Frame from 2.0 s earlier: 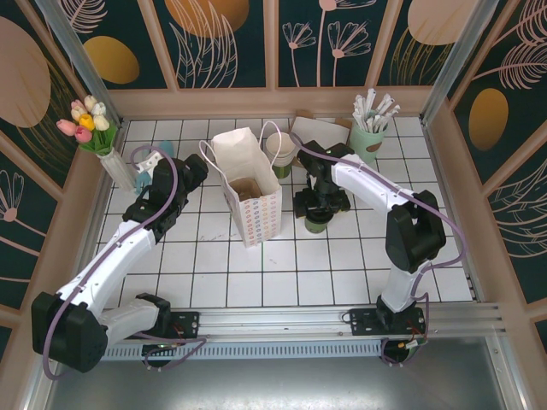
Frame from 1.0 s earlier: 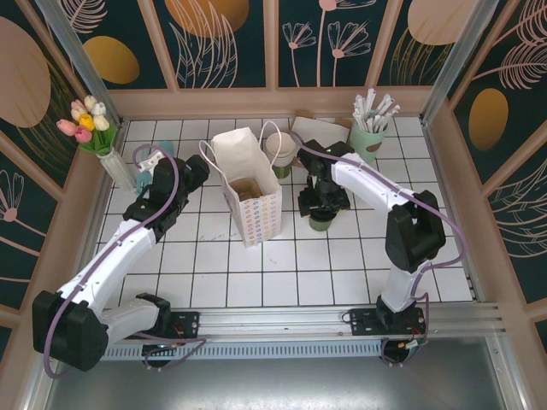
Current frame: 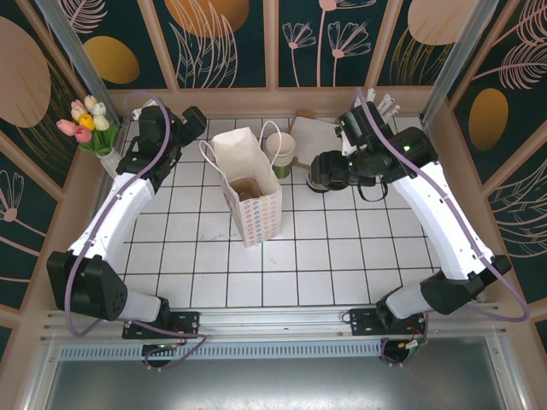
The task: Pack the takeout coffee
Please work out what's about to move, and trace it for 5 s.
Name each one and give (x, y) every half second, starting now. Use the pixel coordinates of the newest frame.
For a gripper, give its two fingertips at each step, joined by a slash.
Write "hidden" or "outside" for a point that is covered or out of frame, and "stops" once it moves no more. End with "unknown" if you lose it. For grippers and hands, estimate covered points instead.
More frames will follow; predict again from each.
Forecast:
green coffee cup with black lid: (324, 174) (276, 151) (253, 165) (247, 178) (263, 188) hidden hidden hidden hidden hidden hidden
white patterned paper bag: (249, 187) (249, 187) (249, 188) (251, 189) (262, 195) (268, 199) (267, 201) (266, 202) (266, 204) (266, 206) (267, 208)
brown cardboard cup carrier: (250, 202) (250, 202) (251, 203) (252, 204) (261, 209) (267, 212) (267, 213) (267, 214) stops
robot's left gripper: (171, 134)/(195, 116) (186, 150)/(210, 131) (195, 156)/(219, 138) (193, 162)/(217, 143) (196, 160)/(220, 142) (192, 161)/(216, 144) (177, 143)/(206, 130) (206, 165)/(226, 162) (177, 145)/(212, 143) (225, 136)/(253, 148) (238, 151)/(252, 160)
robot's right gripper: (319, 175)/(348, 176) (275, 160)/(303, 154) (238, 171)/(266, 162) (236, 181)/(263, 171) (258, 192)/(283, 181) (260, 200)/(284, 186) (258, 202)/(282, 191) (256, 202)/(282, 194) (261, 215)/(287, 206) (268, 223)/(291, 210) (267, 224)/(289, 210)

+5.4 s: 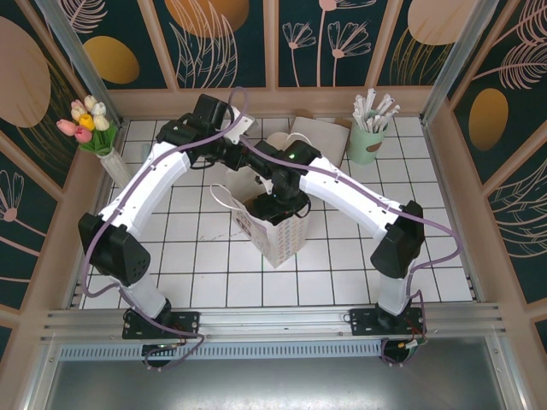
robot's right gripper: (266, 223)/(290, 212) (264, 224)/(289, 216) (264, 225)/(289, 216) (264, 226)/(290, 217) (266, 227)/(291, 219) (271, 227)/(296, 219) (273, 232)/(298, 224) (273, 231)/(298, 223) (274, 230)/(299, 222) (276, 227)/(301, 219) (274, 223)/(298, 215)

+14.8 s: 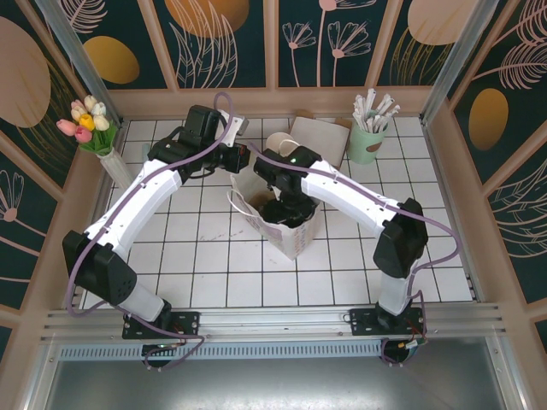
robot's right gripper: (277, 229)/(302, 220) (280, 233)/(304, 224) (280, 233)/(304, 224) (283, 230)/(307, 221) (284, 229)/(308, 220) (284, 227)/(308, 218) stops

